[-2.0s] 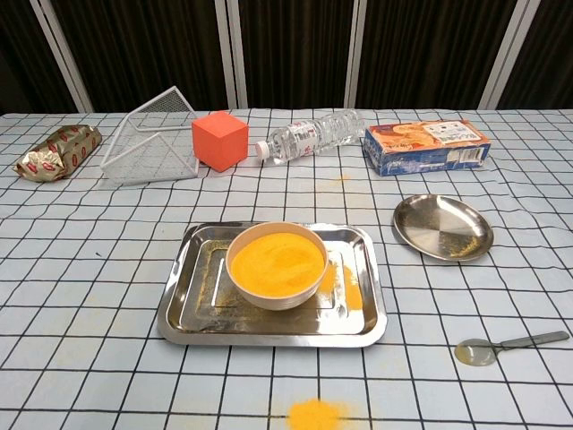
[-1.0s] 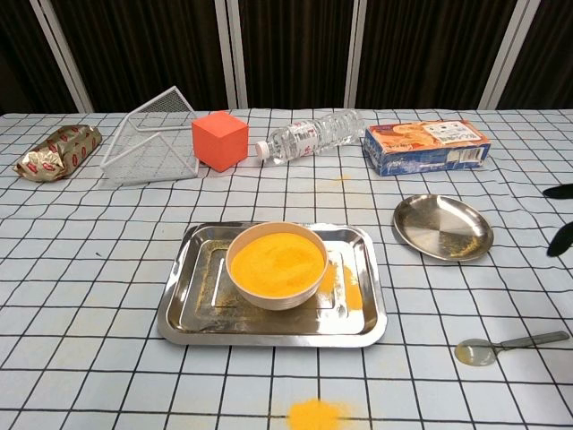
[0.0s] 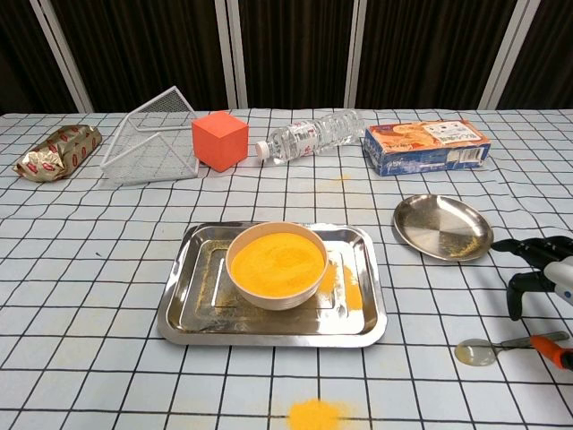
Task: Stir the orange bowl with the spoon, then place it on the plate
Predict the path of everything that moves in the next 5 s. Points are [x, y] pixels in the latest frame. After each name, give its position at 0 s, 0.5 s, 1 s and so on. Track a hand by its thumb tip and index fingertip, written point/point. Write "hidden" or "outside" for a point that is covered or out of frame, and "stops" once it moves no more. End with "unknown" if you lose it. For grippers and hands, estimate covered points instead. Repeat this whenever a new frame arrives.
clear plastic spoon: [507, 346] [507, 346] [509, 348] [512, 348] [505, 311] [469, 237] [394, 211] [324, 236] [295, 244] [295, 251] [301, 261]
five-fingered robot hand: [531, 339]/[516, 318] [530, 351]/[514, 331] [527, 355]/[517, 339] [528, 352]/[524, 342] [521, 316]/[517, 305] [485, 243]/[481, 231] [410, 217]/[408, 206] [341, 240]/[340, 230] [312, 248]/[311, 238] [310, 251]/[307, 239] [322, 254]/[316, 237]

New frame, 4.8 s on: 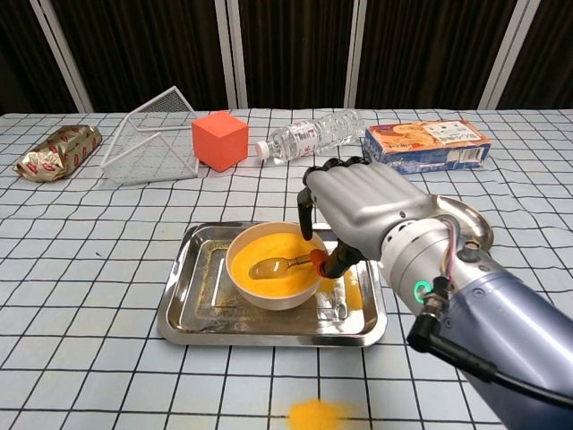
five-fingered robot hand: [312, 254]/[307, 238] [337, 254]/[329, 235] [364, 256]/[357, 241] [361, 255]/[354, 240] [353, 259]/[348, 242] [346, 262]/[342, 245] [340, 265]/[337, 248] [339, 263]/[336, 247] [337, 263]/[334, 248] [337, 261]/[334, 250] [339, 259]/[335, 252]

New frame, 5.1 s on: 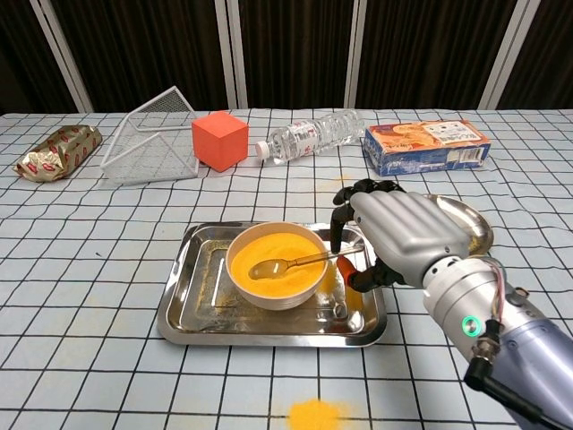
clear plastic spoon: [301, 261] [303, 263] [303, 255] [306, 224] [317, 205] [318, 201] [304, 213] [299, 228] [295, 239] [301, 236] [301, 219]
five-fingered robot hand: [339, 259]/[336, 253] [342, 254]/[338, 257] [342, 245]/[338, 251] [346, 213]/[341, 218] [357, 187]/[352, 189] [355, 177]/[350, 177] [337, 190]/[332, 188] [328, 206]/[323, 202] [323, 219]/[320, 214] [332, 212]/[328, 210] [333, 196]/[329, 194]

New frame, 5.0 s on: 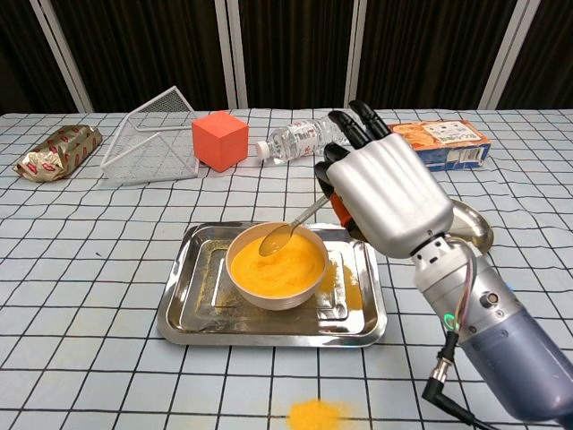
clear plastic spoon: [301, 219] [300, 213] [307, 218] [309, 232] [312, 236] [309, 226] [314, 228] [325, 233] [317, 242] [302, 236] [295, 224]
five-fingered robot hand: [333, 196]/[329, 194] [331, 190]/[327, 187] [338, 196]/[334, 193] [340, 210]/[336, 207] [345, 214]/[340, 212] [342, 201]/[336, 200] [348, 204]/[343, 202] [359, 208]/[354, 206] [347, 217]/[343, 216] [331, 214]/[326, 211] [326, 202]/[321, 200]

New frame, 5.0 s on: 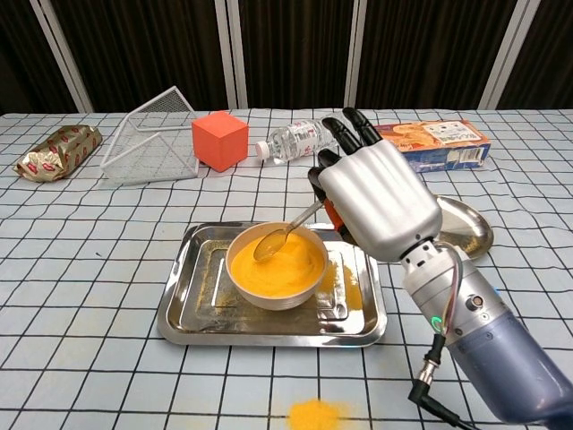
clear plastic spoon: [295, 224] [325, 229] [333, 235] [324, 236] [307, 232] [303, 219] [309, 211] [312, 218] [309, 229] [312, 229] [308, 216]
five-fingered robot hand: [326, 202]/[321, 200] [358, 206]/[353, 204] [364, 212]/[361, 210] [354, 213]/[351, 211] [337, 212]/[333, 209] [334, 198]/[329, 196] [340, 190]/[336, 187] [342, 198]/[339, 194] [338, 210]/[335, 205] [343, 207]/[339, 204] [342, 191]/[337, 189]

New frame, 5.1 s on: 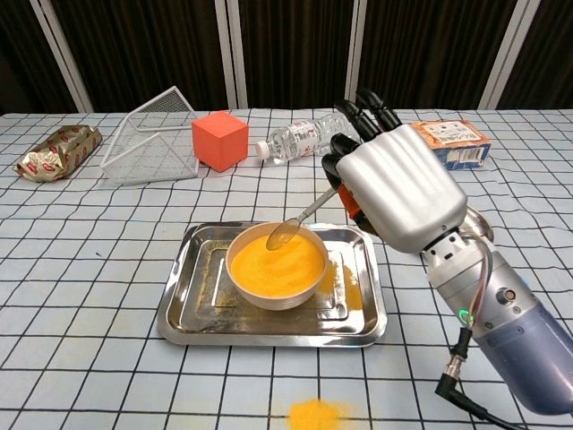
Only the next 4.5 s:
clear plastic spoon: [307, 212] [317, 225] [317, 224] [320, 218] [356, 188] [448, 202] [460, 216] [460, 222] stops
five-fingered robot hand: [341, 187]/[337, 185] [346, 199]/[342, 196] [349, 200]/[345, 198] [354, 194]/[349, 192] [390, 163]/[385, 162] [478, 183]/[473, 182] [490, 197]/[485, 195] [502, 208]/[465, 154] [537, 199]/[494, 130] outside

